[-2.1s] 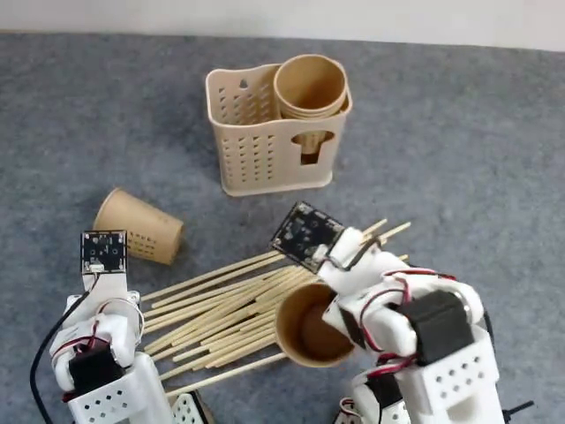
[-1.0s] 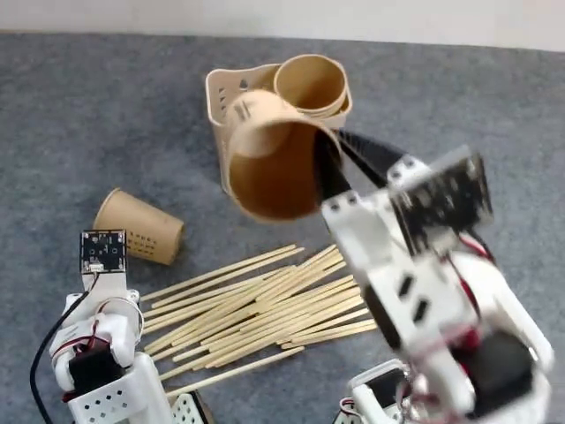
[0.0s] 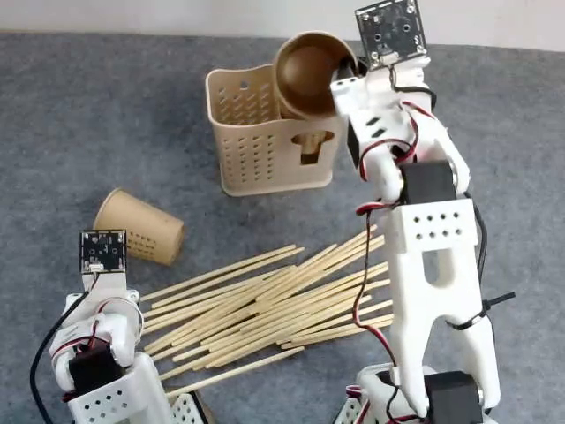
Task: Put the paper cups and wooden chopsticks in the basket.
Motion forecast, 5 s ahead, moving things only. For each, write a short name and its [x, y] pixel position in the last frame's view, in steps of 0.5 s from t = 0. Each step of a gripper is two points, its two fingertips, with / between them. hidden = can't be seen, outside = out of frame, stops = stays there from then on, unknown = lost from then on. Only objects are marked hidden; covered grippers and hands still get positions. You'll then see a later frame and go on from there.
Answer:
brown paper cup: [313, 81] [307, 89] [307, 90] [309, 101] [309, 94] stops
left gripper: [113, 291]/[120, 291] [113, 291]/[120, 291] [113, 291]/[120, 291] [113, 291]/[120, 291] [113, 291]/[120, 291] [112, 291]/[139, 291] [108, 288]/[147, 282] [87, 269]/[135, 257] [68, 259]/[121, 247] [61, 234]/[121, 226] [75, 220]/[133, 214]
right gripper: [346, 58]/[358, 57] [347, 43]/[374, 46] [334, 51]/[351, 52] [321, 91]/[332, 90] [284, 84]/[293, 82] [273, 195]/[281, 193] [275, 255]/[282, 252] stops

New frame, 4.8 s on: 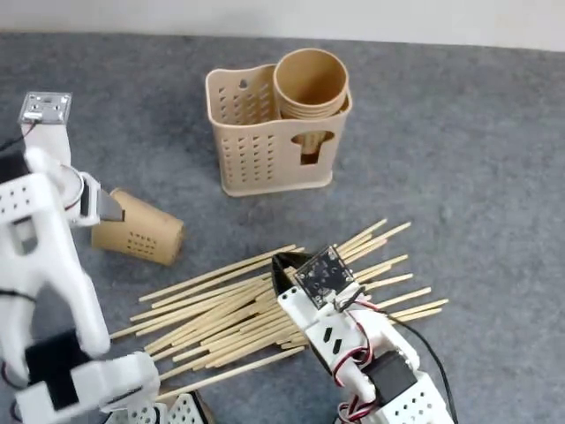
brown paper cup: [138, 228] [142, 232] [143, 242] [126, 234] [108, 204] [119, 132] [179, 58] [247, 40] [288, 58] [304, 71] hidden
wooden chopstick: [233, 373] [233, 373] [234, 375] [235, 377] [235, 377] [240, 396] [243, 414] [242, 419] stops
left gripper: [66, 221]/[124, 215] [89, 219]/[147, 213] [110, 221]/[162, 220] [124, 216]/[151, 220] [123, 191]/[136, 195] [143, 123]/[154, 126] [212, 57]/[223, 60] [277, 42]/[288, 46] [315, 59]/[325, 64] [328, 70]/[343, 76] [323, 56]/[354, 68]

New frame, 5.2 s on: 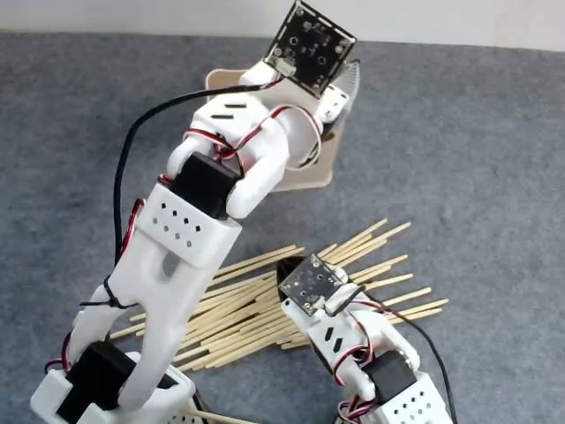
left gripper: [320, 46]/[358, 61] [323, 73]/[334, 78] [312, 73]/[321, 76] [263, 98]/[272, 100] [194, 145]/[202, 145] [164, 177]/[169, 178] [141, 194]/[146, 195] [116, 202]/[122, 203] [94, 208]/[100, 210] [83, 208]/[90, 210] [82, 208]/[88, 210]
right gripper: [278, 261]/[284, 258] [278, 261]/[284, 258] [278, 261]/[284, 258] [278, 261]/[284, 258] [278, 261]/[284, 258] [278, 261]/[284, 258] [277, 267]/[283, 264] [276, 284]/[281, 278] [266, 317]/[270, 308] [230, 403]/[233, 386] [230, 422]/[231, 411]

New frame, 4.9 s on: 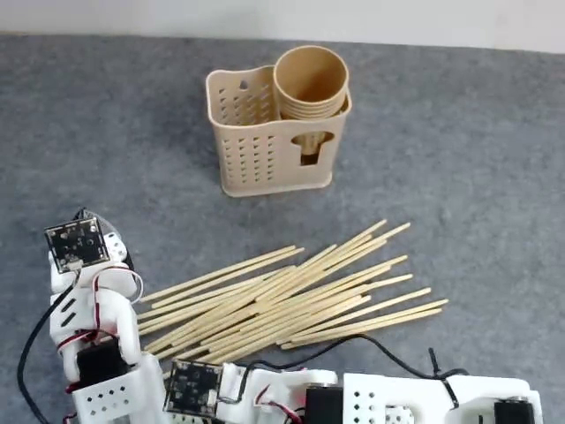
wooden chopstick: hidden [240, 421] hidden hidden hidden hidden [228, 382] [229, 335] [230, 289] [231, 221] [238, 95]
left gripper: [82, 208]/[88, 210] [82, 208]/[88, 210] [82, 208]/[88, 210] [82, 208]/[88, 210] [82, 208]/[88, 210] [82, 208]/[88, 210] [82, 208]/[88, 210] [77, 211]/[84, 211] [73, 213]/[79, 211] stops
right gripper: [230, 422]/[230, 411] [231, 422]/[232, 412] [230, 422]/[231, 415] [230, 422]/[230, 416] [230, 422]/[230, 417] [231, 413]/[232, 406] [240, 385]/[242, 378] [237, 342]/[242, 335] [235, 299]/[242, 292] [230, 227]/[239, 222] [235, 104]/[245, 100]

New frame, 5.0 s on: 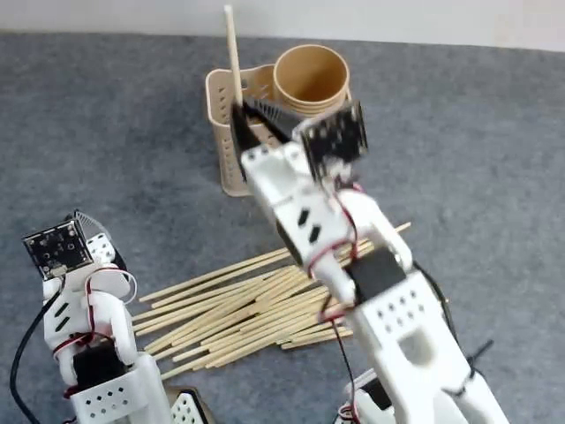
wooden chopstick: [238, 95] [246, 31] [240, 60] [234, 89] [230, 112] stops
left gripper: [70, 214]/[77, 211] [70, 214]/[77, 211] [70, 214]/[77, 211] [70, 214]/[77, 211] [70, 214]/[77, 211] [76, 213]/[83, 211] [105, 211]/[114, 209] [149, 218]/[161, 218] [176, 243]/[192, 249] [196, 267]/[213, 278] [203, 291]/[219, 305]
right gripper: [235, 104]/[245, 100] [240, 24]/[252, 21] [246, 42]/[262, 38] [252, 60]/[273, 54] [263, 95]/[275, 91] [302, 176]/[308, 175] [339, 196]/[346, 195] [377, 208]/[382, 207] [381, 207]/[386, 207] stops

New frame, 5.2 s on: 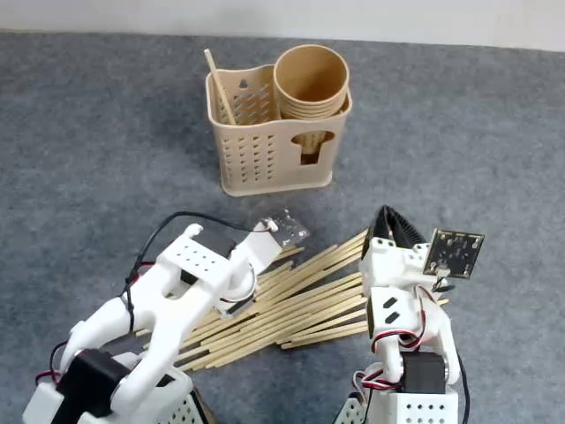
wooden chopstick: [219, 307] [220, 305] [221, 302] [221, 298] [218, 291] [218, 290] [217, 284] [210, 268] [216, 170] [217, 75] [217, 26]
left gripper: [207, 300]/[222, 316] [209, 298]/[223, 312] [212, 297]/[223, 309] [213, 294]/[222, 304] [209, 289]/[216, 296] [210, 290]/[216, 297] [211, 283]/[217, 289] [208, 264]/[214, 269] [212, 165]/[221, 168] [213, 64]/[224, 67] [212, 17]/[224, 19]

